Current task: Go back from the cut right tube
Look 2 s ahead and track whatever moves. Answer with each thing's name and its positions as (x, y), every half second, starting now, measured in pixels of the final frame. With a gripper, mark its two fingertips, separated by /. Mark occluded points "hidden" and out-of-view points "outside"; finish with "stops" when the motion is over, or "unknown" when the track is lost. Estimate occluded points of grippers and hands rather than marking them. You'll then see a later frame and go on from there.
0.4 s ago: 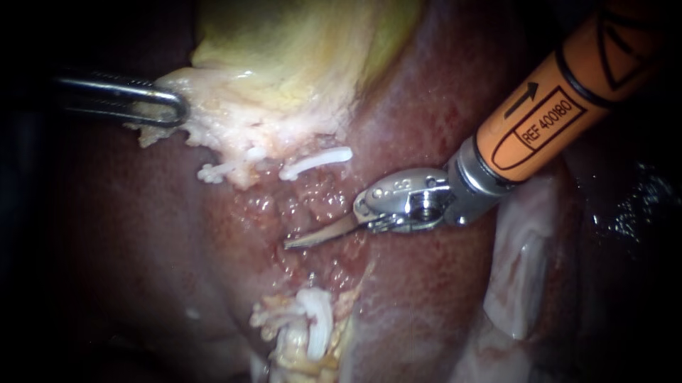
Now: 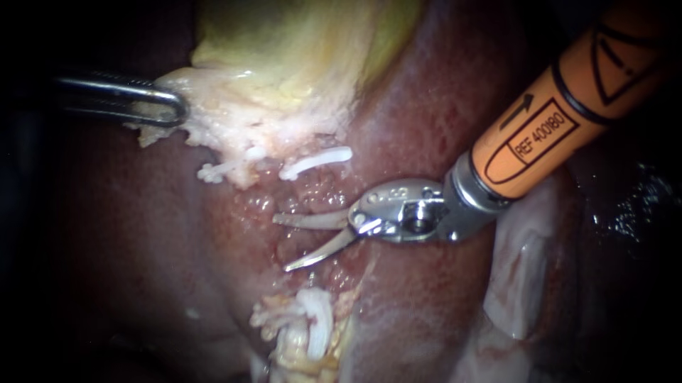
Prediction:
yellow-green gallbladder: (290, 72) (290, 72) (290, 72) (300, 76) (306, 78)
left gripper: (188, 109)/(184, 115) (188, 109)/(184, 115) (186, 109)/(183, 115) (204, 120)/(200, 128) (214, 127)/(210, 136)
right gripper: (274, 218)/(285, 269) (286, 223)/(293, 277) (397, 209)/(394, 268) (412, 204)/(413, 265) (421, 201)/(424, 264)

